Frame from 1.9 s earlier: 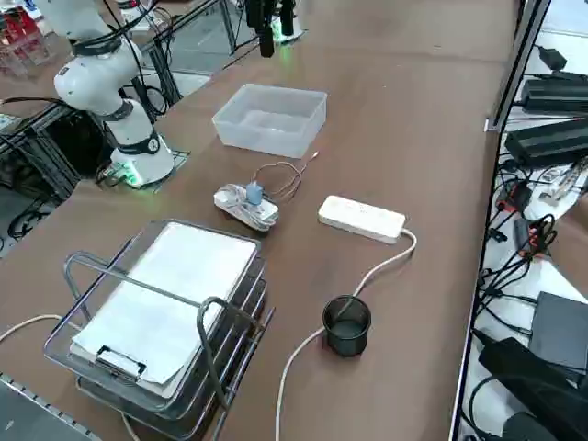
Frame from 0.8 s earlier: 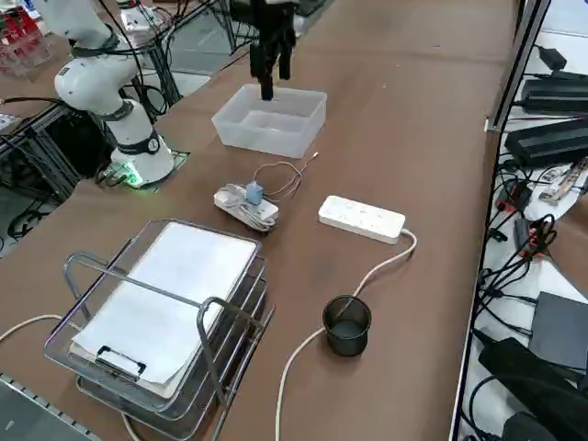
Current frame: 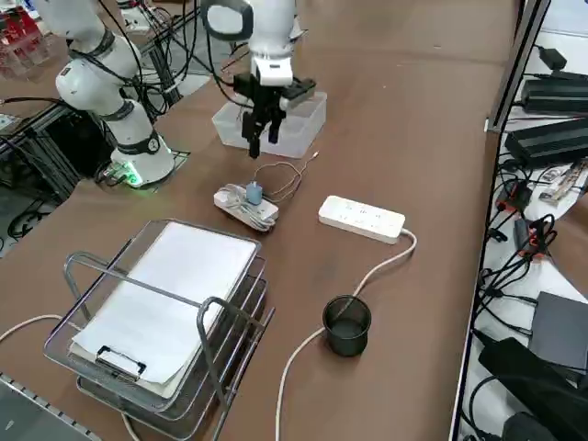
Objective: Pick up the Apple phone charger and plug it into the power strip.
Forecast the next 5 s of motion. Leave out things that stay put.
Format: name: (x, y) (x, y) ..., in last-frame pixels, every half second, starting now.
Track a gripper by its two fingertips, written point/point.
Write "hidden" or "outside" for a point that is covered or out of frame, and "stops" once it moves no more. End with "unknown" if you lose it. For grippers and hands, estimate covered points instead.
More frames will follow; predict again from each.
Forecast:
light blue phone charger: (254, 193) (254, 193) (254, 193) (254, 193) (254, 193) (254, 194) (254, 192) (254, 186) (278, 164) (298, 165) (317, 174)
gripper: (254, 157)/(273, 143) (248, 180)/(267, 167) (249, 188)/(268, 175) (244, 194)/(262, 183) (246, 199)/(260, 190) (249, 198)/(258, 193) (249, 196)/(257, 192) (250, 191)/(258, 186) (268, 171)/(276, 166) (301, 164)/(308, 158) (324, 176)/(330, 168)

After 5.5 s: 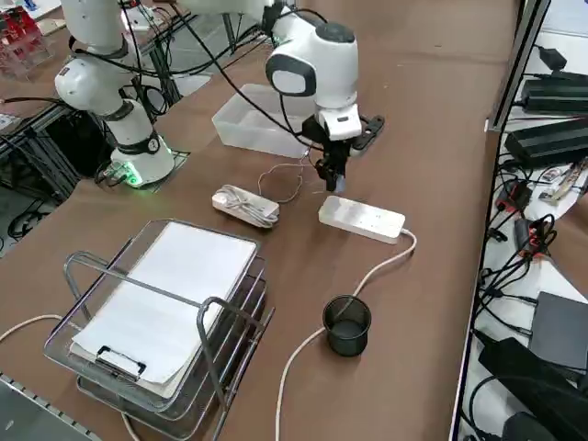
light blue phone charger: (336, 183) (336, 187) (335, 190) (334, 192) stops
gripper: (332, 189)/(339, 181) (331, 193)/(338, 185) (332, 195)/(338, 187) (332, 198)/(338, 190) (329, 199)/(336, 191) (329, 200)/(335, 192) (329, 201)/(336, 193) (330, 203)/(336, 195) (329, 207)/(342, 190) (332, 185)/(349, 164) (325, 138)/(343, 116)

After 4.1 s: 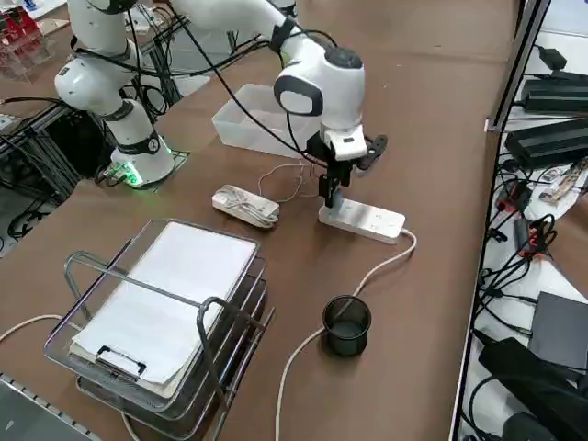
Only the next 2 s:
gripper: (330, 205)/(345, 186) (333, 175)/(350, 154) (321, 126)/(339, 104) (293, 94)/(311, 72) (275, 72)/(295, 50)

